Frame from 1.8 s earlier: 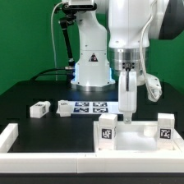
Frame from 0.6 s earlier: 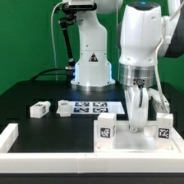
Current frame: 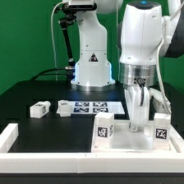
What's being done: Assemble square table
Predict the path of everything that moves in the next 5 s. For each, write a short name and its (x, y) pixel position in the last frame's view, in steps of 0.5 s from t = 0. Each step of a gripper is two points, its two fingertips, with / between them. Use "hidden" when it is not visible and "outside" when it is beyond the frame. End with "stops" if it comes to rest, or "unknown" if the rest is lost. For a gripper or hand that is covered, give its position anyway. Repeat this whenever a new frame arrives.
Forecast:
white square tabletop: (133, 137) (129, 135) (123, 133) (120, 132) (118, 131) (119, 129) (121, 128) (120, 127) (118, 126) (116, 126) (106, 123)
gripper: (134, 128)/(134, 129) (129, 128)/(130, 129) (112, 126)/(114, 127) (102, 126)/(104, 126) (92, 125)/(95, 126) (83, 126)/(86, 126) (89, 127)/(92, 128) (85, 127)/(88, 128) (84, 129)/(87, 128) (84, 128)/(87, 127) (84, 131)/(86, 130)

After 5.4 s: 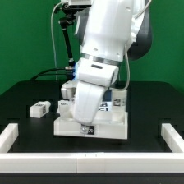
white square tabletop: (93, 120) (95, 125) (109, 129) (122, 133) (136, 137) stops
gripper: (84, 132)/(85, 131) (88, 137)/(88, 136) (128, 149)/(127, 148) (131, 152)/(130, 150) (130, 154)/(128, 148) (129, 158)/(126, 145) (128, 157)/(125, 145) (110, 113)/(112, 105) (100, 110)/(114, 106) (60, 94)/(85, 93) (60, 96)/(87, 96)

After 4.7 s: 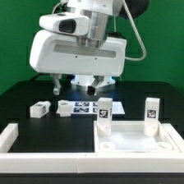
white table leg with tags: (64, 108) (64, 108) (64, 108) (64, 108) (64, 108) (64, 108) (65, 108) (67, 108) (67, 108) (67, 106) (68, 99)
gripper: (61, 94)/(88, 94) (52, 97)/(78, 96) (51, 97)/(75, 95) (55, 99)/(79, 97) (54, 100)/(77, 98) (58, 103)/(80, 101) (54, 105)/(76, 104) (56, 106)/(77, 105) (57, 107)/(74, 106) (61, 107)/(71, 106) (63, 98)/(73, 98)

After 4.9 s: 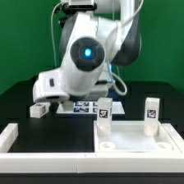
white table leg with tags: (68, 103) (69, 83) (77, 71) (93, 60) (109, 63) (129, 65) (149, 80) (160, 104) (160, 110) (164, 116) (165, 119)
gripper: (61, 105)/(71, 104) (64, 74)/(75, 74) (75, 67)/(86, 66) (81, 54)/(93, 54) (118, 50)/(132, 50) (134, 50)/(149, 50) (141, 72)/(156, 71) (152, 87)/(167, 86) (153, 97)/(168, 97) (155, 102)/(170, 101) (158, 110)/(173, 109)

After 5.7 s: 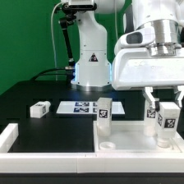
white table leg with tags: (167, 123) (169, 126) (170, 129) (170, 129) (170, 129) (170, 129) (168, 129) (166, 129) stops
gripper: (159, 110)/(173, 109) (161, 116)/(175, 116) (155, 116)/(180, 116) (152, 116)/(182, 116) (158, 113)/outside (160, 121)/outside (150, 121)/(182, 119) (159, 120)/(174, 121) (161, 120)/(174, 122) (167, 119)/(174, 123) (157, 117)/(179, 124)

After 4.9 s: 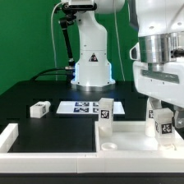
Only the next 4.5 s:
gripper: (161, 118)/(177, 125) (151, 118)/(182, 124) (154, 120)/(182, 122) (161, 120)/(175, 123) (160, 120)/(164, 124) (163, 119)/(179, 126) (153, 121)/(182, 126) (157, 123)/(182, 125) (163, 122)/(174, 125) (170, 121)/(172, 126)

